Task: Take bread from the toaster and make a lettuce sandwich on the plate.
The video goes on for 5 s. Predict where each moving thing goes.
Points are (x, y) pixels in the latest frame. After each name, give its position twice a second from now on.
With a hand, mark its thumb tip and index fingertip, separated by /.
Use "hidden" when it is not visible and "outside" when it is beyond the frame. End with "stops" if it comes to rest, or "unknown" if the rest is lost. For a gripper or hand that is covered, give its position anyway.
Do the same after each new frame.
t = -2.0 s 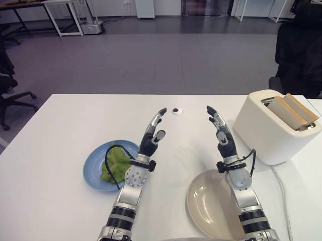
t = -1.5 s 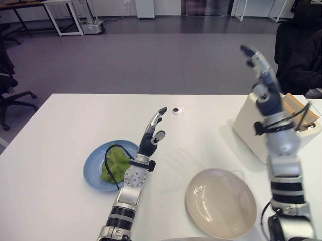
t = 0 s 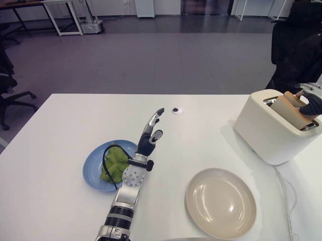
white bread slice: (295, 111) (272, 141) (248, 171) (226, 195) (220, 205) stops
green lettuce leaf: (116, 164) (116, 164) (116, 164) (116, 164) (116, 164) (116, 164) (109, 174) (105, 181) (104, 181) (97, 186) (98, 184)
blue plate: (113, 166) (113, 166) (113, 166) (113, 166) (113, 166) (113, 166) (108, 174) (105, 179) stops
left robot hand: (161, 132)/(164, 109) (160, 131)/(162, 108) (159, 130)/(161, 108) (158, 130)/(160, 107) (156, 127)/(151, 101) (138, 148)/(129, 126) (132, 159)/(122, 138) (129, 166)/(119, 144) (122, 174)/(114, 152) (114, 181)/(116, 162) (117, 172)/(123, 157)
right robot hand: (299, 109)/(297, 95) (273, 135)/(269, 123) (246, 162)/(240, 150) (223, 183)/(211, 172) (235, 141)/(209, 134) (239, 127)/(211, 120) (239, 127)/(212, 118) (238, 130)/(213, 122) (238, 132)/(213, 125) (238, 134)/(213, 126) (237, 135)/(213, 127)
human hand on the left: outside outside outside (310, 95)/(307, 98) (318, 93)/(317, 98) (321, 93)/(320, 98) stops

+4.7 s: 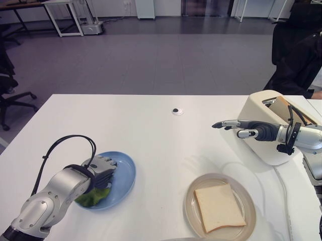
green lettuce leaf: (95, 187) (100, 181) (102, 179) (102, 180) (103, 183) (105, 184) (107, 185) (107, 185) (106, 182) (126, 179) (184, 179)
left robot hand: (110, 184)/(116, 167) (121, 164)/(128, 151) (117, 162)/(120, 146) (119, 179)/(112, 156) (108, 181)/(107, 162) (110, 170)/(114, 155) (114, 168)/(118, 151) (120, 180)/(119, 157) (120, 184)/(119, 164) (134, 177)/(143, 164) (189, 178)/(198, 164)
right robot hand: (238, 135)/(212, 126) (237, 135)/(213, 127) (236, 136)/(213, 128) (236, 136)/(213, 129) (235, 138)/(212, 130) (235, 138)/(212, 130) (234, 138)/(212, 130) (234, 138)/(212, 130) (234, 138)/(212, 130) (238, 126)/(219, 118) (250, 95)/(238, 87)
human hand on the left: (321, 94)/(320, 98) (321, 94)/(320, 98) (321, 94)/(320, 98) (321, 94)/(320, 98) (321, 94)/(320, 98) (321, 94)/(320, 98) (321, 93)/(319, 98) (321, 93)/(319, 98) (313, 92)/(311, 96) (299, 88)/(295, 93) (287, 81)/(284, 88)
human hand on the right: outside outside outside outside outside outside outside outside outside (309, 92)/(306, 95) (293, 84)/(284, 89)

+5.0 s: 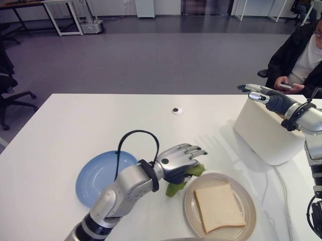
white bread slice: (288, 116) (288, 116) (288, 116) (288, 116) (288, 116) (288, 116) (288, 110) (272, 89) (236, 171) (228, 200) (217, 200)
green lettuce leaf: (184, 179) (214, 187) (225, 192) (223, 195) (220, 199) (219, 200) stops
cream toaster: (278, 127) (278, 127) (278, 127) (278, 127) (278, 127) (278, 127) (278, 127) (270, 126) stops
left robot hand: (189, 178)/(198, 164) (222, 193)/(232, 182) (232, 200)/(240, 188) (207, 169)/(208, 151) (182, 138)/(175, 113) (171, 129)/(163, 102) (170, 132)/(161, 106) (170, 135)/(162, 109) (171, 136)/(162, 111) (172, 137)/(163, 111) (174, 136)/(167, 110)
right robot hand: (250, 95)/(238, 87) (249, 95)/(237, 87) (248, 95)/(236, 88) (261, 90)/(262, 73) (275, 85)/(289, 58) (279, 103)/(295, 82) (283, 102)/(291, 87) (279, 84)/(283, 70) (232, 157)/(221, 146) (224, 183)/(213, 174) (221, 175)/(200, 177)
human hand on the left: (287, 81)/(284, 88) (283, 74)/(279, 82) (283, 76)/(281, 83) outside outside (310, 92)/(307, 96) outside outside outside outside outside
human hand on the right: (293, 84)/(284, 89) (285, 81)/(275, 83) (294, 83)/(283, 84) outside outside outside outside outside outside outside outside

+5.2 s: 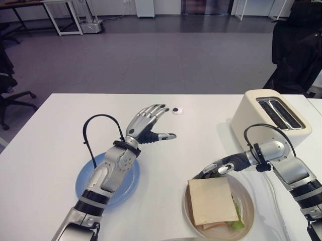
white bread slice: (217, 207) (218, 205) (219, 204) (216, 194) (202, 179) (203, 179) (203, 179) (202, 164) (195, 134) (194, 126) (194, 125)
white bread slice: (213, 201) (216, 201) (219, 200) (217, 190) (203, 175) (202, 173) (202, 173) (201, 158) (195, 128) (193, 120) (193, 119)
green lettuce leaf: (217, 201) (220, 199) (223, 197) (221, 188) (207, 174) (207, 174) (207, 174) (205, 160) (199, 131) (198, 123) (197, 123)
beige plate: (218, 207) (219, 205) (222, 203) (221, 195) (207, 181) (207, 181) (207, 181) (206, 165) (200, 135) (198, 127) (197, 126)
left robot hand: (176, 136)/(169, 109) (187, 183)/(196, 160) (199, 225)/(219, 202) (202, 229)/(217, 199) (196, 206)/(205, 175) (207, 181)/(210, 151) (182, 227)/(190, 226) (185, 206)/(190, 203) (180, 163)/(184, 160) (194, 133)/(198, 118) (152, 119)/(163, 94)
right robot hand: (219, 171)/(195, 178) (219, 152)/(196, 157) (219, 136)/(196, 140) (219, 133)/(195, 137) (219, 134)/(198, 137) (220, 164)/(211, 168) (233, 238)/(225, 236) (227, 212)/(221, 210) (210, 164)/(206, 164) (206, 140)/(200, 133) (238, 115)/(215, 93)

